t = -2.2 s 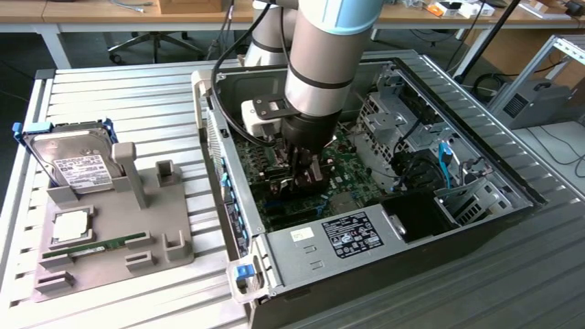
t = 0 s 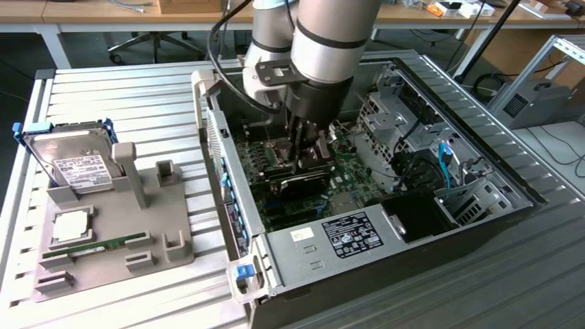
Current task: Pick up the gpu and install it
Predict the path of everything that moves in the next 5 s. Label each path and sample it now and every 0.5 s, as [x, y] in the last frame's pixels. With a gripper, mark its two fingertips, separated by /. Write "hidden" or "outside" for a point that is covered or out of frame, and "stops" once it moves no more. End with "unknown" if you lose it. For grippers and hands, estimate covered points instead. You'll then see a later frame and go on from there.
gripper: [294, 157]/[299, 169] [297, 145]/[302, 157] [297, 145]/[302, 157] [297, 145]/[302, 157] [297, 146]/[302, 157] [299, 151]/[299, 151] [299, 151]/[299, 151] [298, 154]/[299, 155] [297, 159]/[298, 159] [296, 163]/[296, 163] [296, 164]/[296, 165]

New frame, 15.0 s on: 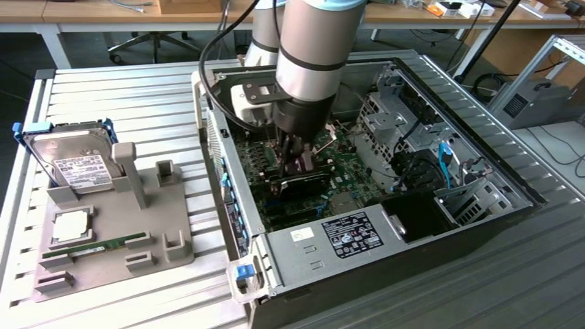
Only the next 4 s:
gripper: [286, 171]/[287, 171] [288, 167]/[288, 168] [289, 163]/[289, 163] [290, 157]/[291, 158] [292, 152]/[292, 152] [292, 151]/[292, 151] [292, 151]/[292, 151] [293, 150]/[293, 151] [302, 149]/[302, 149]

